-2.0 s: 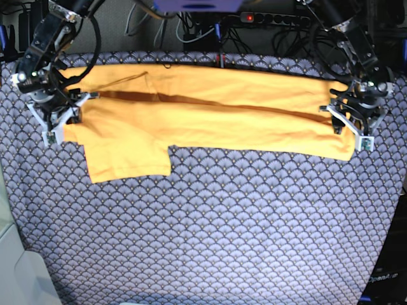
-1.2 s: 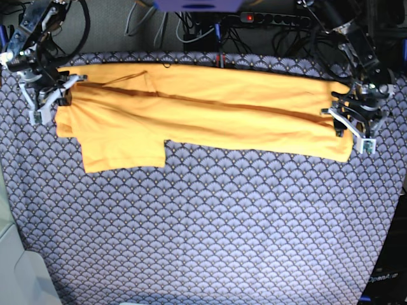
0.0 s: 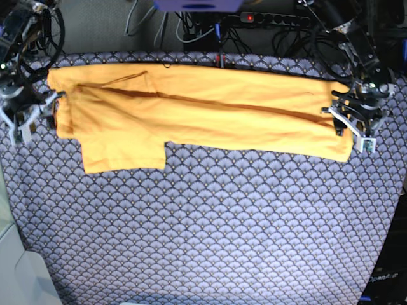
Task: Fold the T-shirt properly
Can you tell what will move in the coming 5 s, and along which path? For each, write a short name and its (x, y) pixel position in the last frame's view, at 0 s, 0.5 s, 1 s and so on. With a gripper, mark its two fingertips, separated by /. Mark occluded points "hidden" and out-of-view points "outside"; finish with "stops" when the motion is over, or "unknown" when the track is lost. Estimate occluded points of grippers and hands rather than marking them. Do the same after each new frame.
robot's right gripper: (56, 127)/(38, 131) (105, 158)/(91, 172) (129, 159)/(117, 175) (134, 162)/(123, 178) (134, 157)/(124, 174) (134, 156)/(124, 173) (130, 157)/(123, 176) (109, 191)/(97, 207) (104, 182)/(88, 189) (99, 174)/(85, 179) (102, 165)/(87, 169)

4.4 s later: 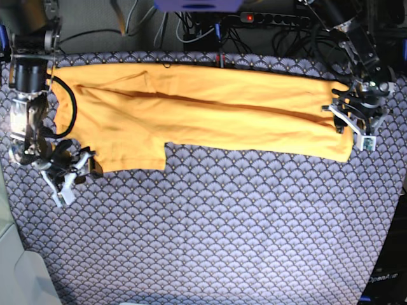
robot's left gripper: (354, 132)/(337, 131) (354, 132)/(337, 131) (355, 137)/(338, 136) (355, 135)/(338, 134) (357, 130)/(340, 129) (359, 127)/(342, 126) (359, 123)/(342, 121) stops
robot's right gripper: (102, 175)/(87, 180) (101, 168)/(86, 172) (101, 164)/(92, 167) (100, 170)/(98, 171) (107, 135)/(106, 137) (112, 87)/(111, 89) (112, 80)/(111, 82) (115, 78)/(100, 94) (92, 109)/(76, 125) (129, 120)/(115, 139) (133, 132)/(120, 149)

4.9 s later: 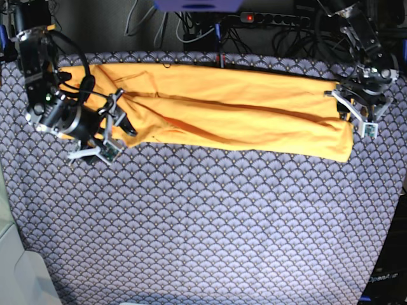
robot's left gripper: (358, 120)/(341, 118) (358, 121)/(341, 119) (358, 121)/(341, 119) (358, 121)/(341, 119) (358, 120)/(341, 118) (358, 120)/(341, 118) (358, 121)/(341, 120) (358, 121)/(341, 120) (359, 128)/(341, 127) stops
robot's right gripper: (135, 133)/(121, 152) (139, 132)/(126, 150) (149, 127)/(148, 128) (154, 109)/(153, 112) (154, 88)/(143, 109) (145, 73)/(136, 93) (127, 94)/(117, 113) (125, 103)/(113, 122) (124, 84)/(113, 103) (141, 84)/(128, 102) (140, 113)/(127, 129)

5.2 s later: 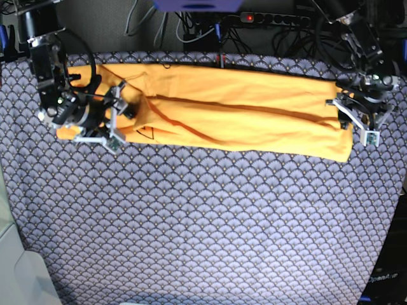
robot's left gripper: (359, 129)/(342, 128) (359, 135)/(342, 134) (360, 135)/(342, 134) (359, 133)/(342, 132) (360, 133)/(342, 132) (360, 133)/(343, 131) (362, 133)/(344, 132) (374, 121)/(358, 122) (373, 120)/(356, 121) (367, 136)/(350, 135) (356, 139)/(340, 137)
robot's right gripper: (133, 115)/(120, 130) (123, 127)/(110, 145) (131, 116)/(118, 134) (147, 127)/(134, 146) (153, 119)/(139, 135) (167, 111)/(154, 127) (122, 135)/(107, 152) (80, 120)/(64, 130) (80, 113)/(65, 120) stops

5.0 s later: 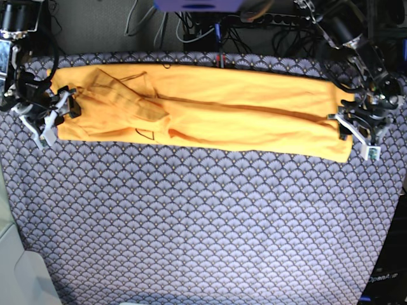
yellow T-shirt: (200, 108) (200, 109) (200, 109) (197, 109) (183, 109) (171, 108) (164, 108) (160, 108) stops
robot's left gripper: (356, 139)/(340, 137) (347, 131)/(331, 131) (335, 126)/(333, 126) (326, 119)/(324, 119) (282, 138)/(280, 137) (212, 132)/(210, 130) (199, 130)/(197, 128) (175, 128)/(173, 126) (169, 147)/(153, 134) (258, 132)/(241, 124) (256, 126)/(240, 119)
robot's right gripper: (80, 113)/(65, 119) (80, 112)/(66, 119) (81, 113)/(66, 120) (81, 113)/(67, 119) (81, 112)/(67, 119) (83, 112)/(68, 119) (83, 112)/(68, 119) (83, 112)/(68, 119) (83, 112)/(68, 119) (70, 111)/(55, 117) (76, 110)/(61, 115)

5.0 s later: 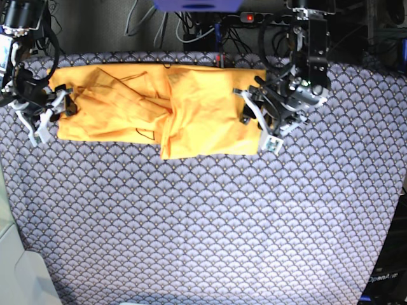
yellow T-shirt: (160, 108) (160, 108) (167, 109) (169, 109) (174, 109) (196, 112) (212, 111) (213, 111) (214, 111) (217, 111) (219, 110)
robot's left gripper: (256, 126)/(240, 119) (257, 126)/(242, 119) (281, 128)/(265, 124) (278, 146)/(261, 141) (295, 127)/(280, 125) (289, 127)/(274, 125) (308, 124)/(293, 121) (318, 112)/(303, 110) stops
robot's right gripper: (76, 110)/(61, 115) (77, 111)/(75, 112) (79, 120)/(77, 121) (86, 119)/(84, 121) (98, 119)/(96, 121) (164, 135)/(161, 137) (226, 119)/(224, 121) (238, 122)/(237, 124) (241, 130)/(239, 132) (281, 114)/(280, 117) (263, 121)/(262, 123)

